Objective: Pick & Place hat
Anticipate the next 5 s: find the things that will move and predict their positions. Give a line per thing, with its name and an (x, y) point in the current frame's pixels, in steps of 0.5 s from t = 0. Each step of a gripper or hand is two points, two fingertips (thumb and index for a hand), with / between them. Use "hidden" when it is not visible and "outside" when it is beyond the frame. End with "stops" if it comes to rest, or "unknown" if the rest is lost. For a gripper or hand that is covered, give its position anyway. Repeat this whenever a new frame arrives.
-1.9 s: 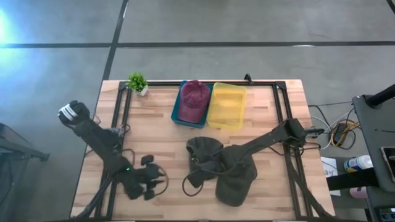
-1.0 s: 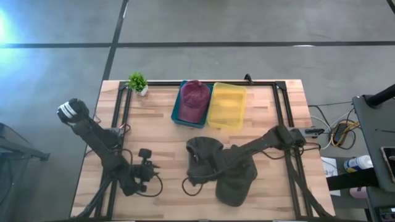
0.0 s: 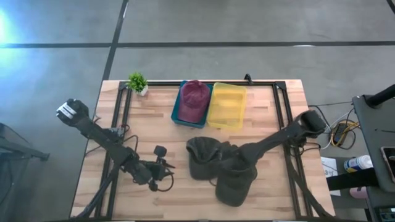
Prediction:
small black cap: (204, 158) (204, 158) (204, 159) (199, 156) (199, 138) (194, 145) (193, 154) (196, 162) stops
robot's left gripper: (175, 168)/(174, 173) (180, 162)/(179, 167) (186, 160)/(186, 165) (185, 153)/(185, 158) (167, 131)/(169, 136) (166, 135)/(167, 141) (166, 139)/(167, 144) (166, 139)/(167, 144) (163, 163)/(164, 167) (169, 177)/(170, 180) (174, 163)/(175, 165)
robot's right gripper: (215, 164)/(222, 161) (214, 162)/(219, 159) (216, 160)/(217, 159) (214, 153)/(214, 152) (213, 135)/(213, 134) (202, 144)/(202, 144) (202, 161)/(202, 159) (204, 177)/(204, 171) (206, 186)/(207, 176) (210, 182)/(214, 174) (203, 176)/(209, 169)

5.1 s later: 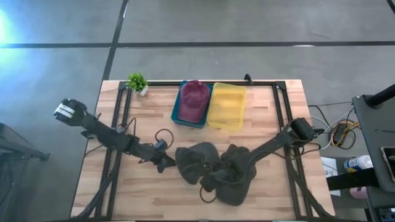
small black cap: (197, 162) (201, 161) (205, 160) (205, 160) (205, 159) (205, 158) (205, 158) (206, 157) (208, 158) (208, 158) (207, 151)
robot's left gripper: (175, 162)/(176, 165) (182, 164)/(183, 166) (191, 160)/(192, 162) (185, 159)/(187, 161) (184, 157)/(187, 160) (187, 158)/(190, 161) (188, 153)/(191, 156) (188, 151)/(191, 154) (195, 153)/(197, 157) (200, 154)/(200, 155) (205, 150)/(205, 151)
robot's right gripper: (205, 175)/(210, 168) (208, 173)/(213, 166) (206, 174)/(211, 167) (206, 174)/(212, 167) (206, 173)/(211, 166) (205, 172)/(210, 165) (204, 173)/(209, 166) (204, 173)/(209, 166) (204, 173)/(209, 165) (207, 171)/(212, 163) (227, 148)/(234, 141)

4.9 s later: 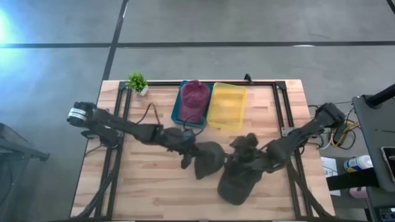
small black cap: (207, 158) (206, 122) (214, 117) (221, 112) (225, 107) (226, 97) (226, 98) (226, 107) stops
human hand: outside outside outside (193, 221)/(202, 218) (196, 217)/(210, 212) (196, 215)/(209, 207) (195, 212)/(207, 206) (201, 214)/(214, 208) (201, 214)/(215, 204) outside outside
robot's left gripper: (204, 153)/(204, 154) (212, 123)/(212, 123) (221, 98)/(221, 98) (223, 106)/(223, 106) (234, 98)/(234, 100) (233, 92)/(232, 94) (232, 78)/(231, 83) (236, 96)/(233, 100) (233, 98)/(232, 102) (225, 91)/(227, 96) (215, 96)/(218, 98)
robot's right gripper: (223, 152)/(229, 145) (232, 138)/(239, 131) (239, 126)/(246, 121) (242, 121)/(250, 117) (244, 121)/(251, 118) (245, 120)/(251, 117) (245, 121)/(251, 118) stops

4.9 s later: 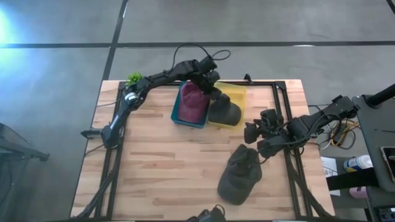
small black cap: (225, 110) (225, 110) (225, 109) (224, 109) (223, 108) (224, 104) (225, 102) (224, 108) (223, 117) (227, 125) (231, 128)
yellow plastic bin: (226, 106) (226, 106) (226, 106) (226, 106) (226, 106) (226, 106) (227, 106) (228, 114) (229, 126) (230, 130) (230, 130)
human hand: outside outside outside outside (184, 221)/(191, 220) (186, 217)/(196, 214) (187, 213)/(200, 208) outside outside outside outside
robot's left gripper: (216, 97)/(219, 99) (215, 99)/(218, 101) (220, 102)/(222, 104) (227, 101)/(227, 102) (220, 101)/(220, 101) (223, 95)/(222, 96) (226, 90)/(226, 91) (227, 92)/(227, 93) (227, 106)/(227, 107) (227, 116)/(226, 117) (231, 117)/(230, 118)
robot's right gripper: (247, 123)/(254, 121) (246, 121)/(254, 118) (247, 122)/(254, 119) (249, 124)/(256, 121) (250, 131)/(257, 130) (245, 126)/(251, 127) (240, 125)/(246, 126) (242, 132)/(242, 132) (250, 132)/(250, 132) (255, 130)/(255, 130) (254, 129)/(254, 129)

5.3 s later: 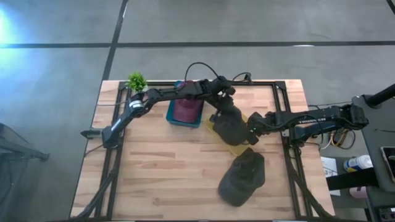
small black cap: (230, 127) (229, 130) (228, 131) (228, 131) (229, 131) (231, 129) (229, 124) (227, 118) stops
yellow plastic bin: (230, 130) (229, 131) (228, 131) (228, 131) (230, 131) (233, 131) (231, 125) (229, 120) stops
robot's left gripper: (234, 113)/(233, 114) (224, 119)/(224, 120) (220, 116)/(221, 119) (214, 117)/(216, 119) (215, 132)/(215, 133) (210, 147)/(211, 150) (222, 135)/(223, 137) (216, 122)/(218, 125) (219, 134)/(220, 138) (206, 170)/(207, 173) (206, 199)/(208, 201)
robot's right gripper: (254, 129)/(254, 129) (252, 131)/(253, 131) (249, 133)/(254, 128) (249, 131)/(255, 125) (251, 132)/(257, 127) (260, 139)/(265, 134) (253, 137)/(258, 132) (250, 130)/(255, 125) (253, 142)/(256, 136) (258, 159)/(260, 152) (257, 180)/(259, 172)

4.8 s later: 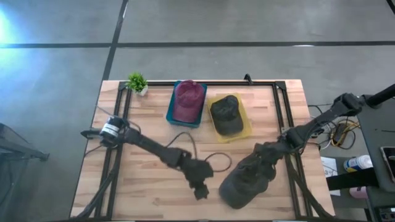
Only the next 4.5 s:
large black cap: (245, 181) (244, 184) (229, 185) (222, 177) (218, 171) (216, 168) (216, 167) (216, 168) stops
robot's left gripper: (206, 194)/(207, 197) (202, 196)/(204, 198) (201, 194)/(203, 195) (192, 177)/(195, 178) (182, 182)/(185, 181) (185, 176)/(188, 176) (188, 171)/(190, 170) (189, 170)/(191, 169) (194, 165)/(196, 165) (198, 164)/(199, 164)
robot's right gripper: (258, 173)/(259, 166) (250, 190)/(252, 183) (223, 190)/(227, 185) (217, 178)/(222, 174) (208, 167)/(214, 164) stops

